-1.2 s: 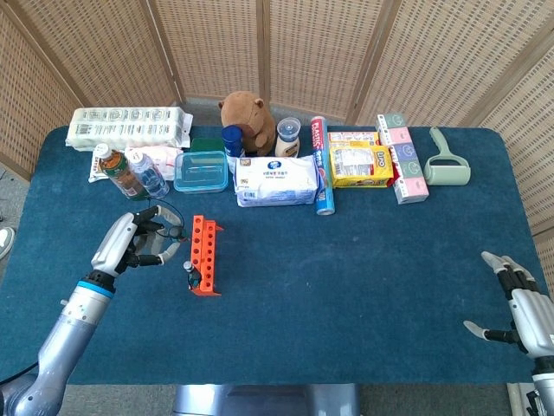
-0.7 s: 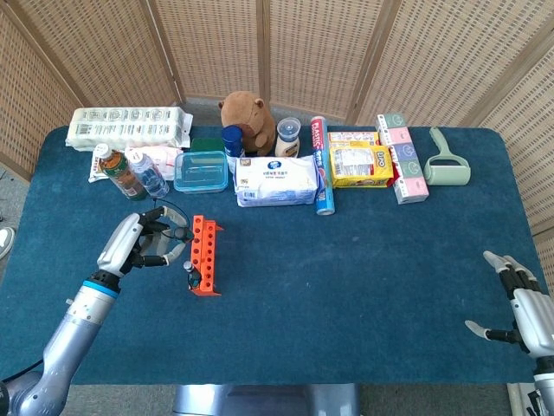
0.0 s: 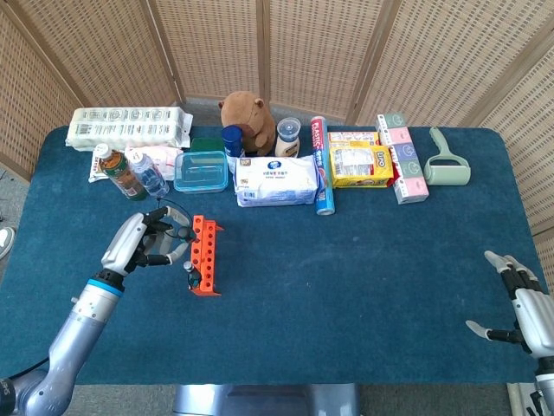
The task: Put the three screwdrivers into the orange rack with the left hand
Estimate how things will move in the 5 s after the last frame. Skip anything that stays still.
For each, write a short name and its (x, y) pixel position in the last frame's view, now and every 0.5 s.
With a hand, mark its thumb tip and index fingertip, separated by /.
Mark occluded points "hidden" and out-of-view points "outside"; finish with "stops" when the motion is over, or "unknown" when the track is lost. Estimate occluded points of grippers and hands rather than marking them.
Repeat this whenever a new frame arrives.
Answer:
green and black screwdriver with cord loop: (187, 234) (180, 225) (182, 225) (183, 228) (181, 229) (185, 228) (190, 225) (200, 223) (210, 226) stops
silver-capped black screwdriver: (192, 270) (192, 270) (192, 270) (190, 269) (181, 268) (176, 268) (174, 268) (181, 268) (191, 269) stops
green and black screwdriver: (195, 281) (195, 281) (195, 281) (193, 281) (181, 280) (168, 282) (166, 281) (173, 281) (187, 280) (195, 280) (195, 280)
left robot hand: (187, 244)/(188, 224) (180, 233)/(180, 214) (182, 232)/(182, 214) (183, 235)/(183, 218) (179, 235)/(180, 215) (181, 231)/(186, 206) (193, 232)/(197, 206) (204, 231)/(210, 205) (218, 232)/(225, 207) (200, 234)/(205, 201) (222, 238)/(214, 208)

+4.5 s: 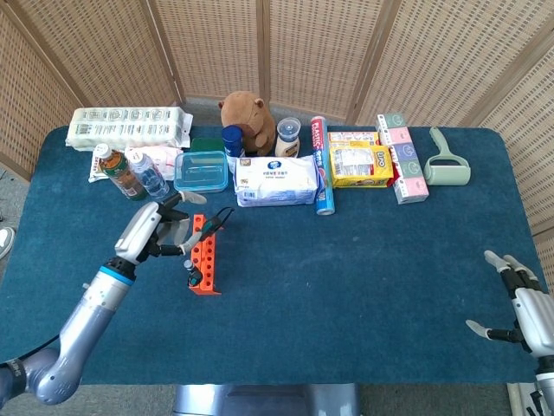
green and black screwdriver with cord loop: (209, 228) (209, 228) hidden hidden hidden (209, 228) (209, 228) (208, 228) (199, 230) (191, 232) (191, 232)
left robot hand: (200, 234)/(205, 201) (222, 238)/(214, 208) (256, 228)/(239, 199) (270, 225)/(253, 196) (266, 230)/(253, 200) (248, 231)/(234, 199) (250, 231)/(242, 201) (225, 218)/(229, 195) (202, 210)/(207, 189) (193, 209)/(196, 179) (159, 226)/(162, 154)

